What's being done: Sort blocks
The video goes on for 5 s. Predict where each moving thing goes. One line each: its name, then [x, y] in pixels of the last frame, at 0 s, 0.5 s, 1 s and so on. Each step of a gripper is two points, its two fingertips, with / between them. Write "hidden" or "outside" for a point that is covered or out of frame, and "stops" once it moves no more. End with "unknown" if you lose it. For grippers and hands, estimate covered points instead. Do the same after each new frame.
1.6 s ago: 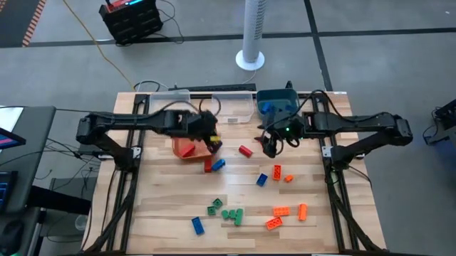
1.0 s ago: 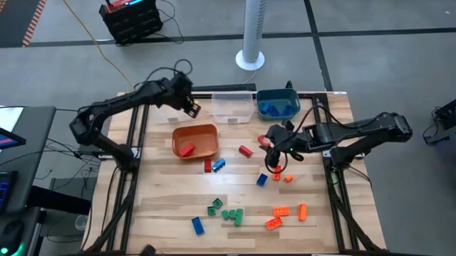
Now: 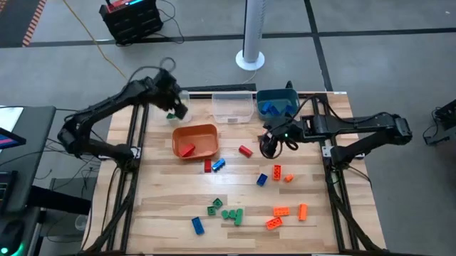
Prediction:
long blue block: [218, 165] hidden hidden hidden hidden [244, 157] [250, 156] [255, 154] [255, 151] [259, 149] [267, 131]
robot's left gripper: [178, 107]/[185, 112] [207, 150]/[211, 161] [219, 163]/[224, 172] [214, 164]/[220, 171] [217, 167]/[219, 169] [233, 168]/[235, 172] [249, 158]/[250, 162] [251, 157]/[252, 162] [251, 151]/[251, 155] [248, 150]/[249, 155] [229, 149]/[234, 156]
robot's right gripper: [258, 137]/[263, 127] [255, 133]/[259, 123] [258, 137]/[262, 127] [258, 139]/[261, 129] [257, 141]/[260, 131] [261, 152]/[262, 142] [259, 161]/[257, 150] [258, 160]/[257, 149] [254, 158]/[254, 147] [256, 154]/[256, 150] [272, 131]/[273, 127]

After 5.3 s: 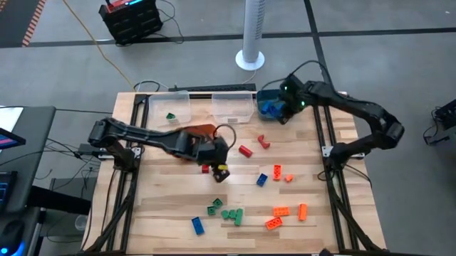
robot's left gripper: [221, 157]/[226, 165] [203, 179]/[207, 188] [211, 187]/[214, 197] [208, 200]/[211, 209] [209, 206]/[211, 216] [212, 206]/[213, 218] [209, 206]/[211, 219] [207, 207]/[208, 213] [202, 183]/[204, 189] [180, 117]/[184, 122] [168, 106]/[173, 110]
robot's right gripper: [282, 112]/[284, 110] [277, 109]/[283, 103] [269, 114]/[274, 106] [272, 125]/[276, 115] [271, 125]/[275, 115] [271, 127]/[275, 116] [271, 126]/[275, 116] [271, 126]/[275, 116] [269, 125]/[274, 115] [263, 131]/[268, 122] [256, 143]/[261, 134]

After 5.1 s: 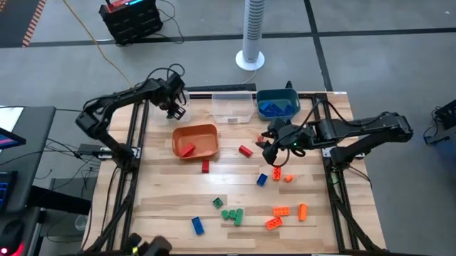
long red block: [245, 151] [245, 151] [245, 151] [245, 151] [244, 150] [243, 149] [235, 131] [235, 133] [233, 131] [214, 124] hidden
robot's left gripper: [167, 106]/[172, 110] [166, 108]/[173, 113] [185, 112]/[191, 120] [192, 134]/[199, 141] [183, 137]/[191, 144] [184, 135]/[189, 144] [219, 128]/[223, 138] [234, 125]/[238, 136] [238, 126]/[239, 131] [222, 120]/[224, 125] [207, 135]/[210, 139]
robot's right gripper: [256, 143]/[262, 135] [256, 143]/[262, 135] [259, 140]/[265, 131] [246, 154]/[250, 146] [244, 158]/[248, 150] [242, 153]/[243, 149] [234, 137]/[234, 133] [234, 142]/[234, 137] [232, 139]/[233, 134] [240, 134]/[243, 124] [248, 134]/[252, 125]

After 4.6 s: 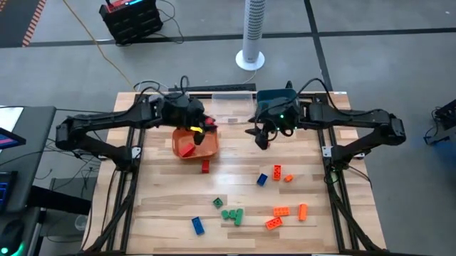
long red block: [209, 122] hidden hidden hidden [194, 147] stops
red arch block: [264, 142] hidden hidden hidden hidden hidden [241, 143] [242, 149] [238, 152] [236, 150] [234, 148]
robot's left gripper: [216, 122]/[217, 126] [207, 136]/[210, 140] [199, 140]/[202, 145] [194, 135]/[199, 144] [186, 124]/[192, 133] [186, 123]/[192, 132] [221, 129]/[224, 139] [233, 139]/[235, 152] [235, 138]/[236, 154] [238, 138]/[238, 152] [237, 143]/[237, 149]
robot's right gripper: [245, 132]/[249, 123] [248, 136]/[252, 127] [255, 144]/[257, 134] [259, 139]/[264, 132] [260, 149]/[265, 143] [259, 147]/[259, 146] [240, 149]/[240, 147] [243, 154]/[243, 153] [238, 158]/[238, 156] [235, 155]/[234, 153] [234, 155]/[234, 152]

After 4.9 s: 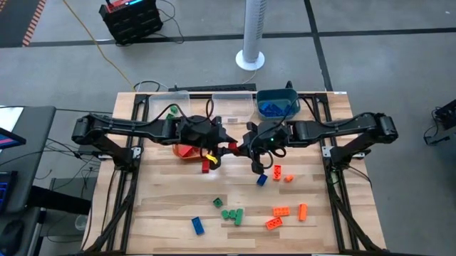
red arch block: [234, 148] hidden hidden hidden hidden hidden [202, 142] stops
long orange block: [276, 172] [276, 172] [276, 172] [276, 172] [276, 172] [276, 172] [276, 172] [275, 173] [271, 167] [259, 143] [243, 110]
robot's left gripper: [237, 143]/[237, 149] [230, 142]/[231, 149] [206, 127]/[209, 133] [204, 133]/[207, 137] [202, 135]/[207, 142] [201, 128]/[206, 137] [196, 113]/[200, 124] [192, 111]/[197, 122] [191, 111]/[196, 121] [204, 117]/[208, 127] [198, 130]/[204, 138]
robot's right gripper: [234, 155]/[234, 153] [240, 154]/[240, 144] [251, 146]/[253, 135] [253, 149]/[254, 139] [258, 149]/[260, 140] [275, 163]/[283, 158] [271, 170]/[282, 168] [269, 170]/[279, 167] [271, 169]/[275, 168] [249, 138]/[252, 137] [238, 99]/[240, 98]

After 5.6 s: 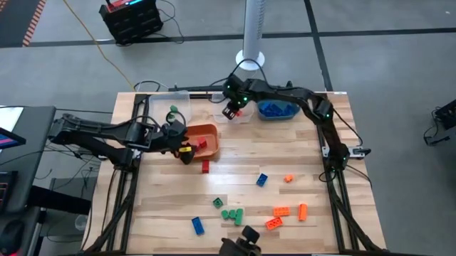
small orange block: [289, 178] [289, 178] [289, 178] hidden hidden hidden hidden hidden hidden [234, 116] [233, 116]
robot's left gripper: [189, 138]/[196, 146] [190, 145]/[195, 154] [190, 147]/[195, 156] [190, 146]/[194, 157] [190, 147]/[194, 157] [190, 147]/[194, 157] [190, 147]/[194, 157] [190, 146]/[195, 155] [189, 147]/[193, 157] stops
robot's right gripper: [230, 108]/[232, 105] [228, 108]/[232, 100] [254, 155]/[256, 146] [288, 185]/[286, 173] [291, 185]/[288, 174] [285, 177]/[284, 175] [250, 128]/[250, 126] [234, 107]/[235, 106] [240, 114]/[242, 109] [245, 141]/[247, 131] [278, 203]/[280, 192]

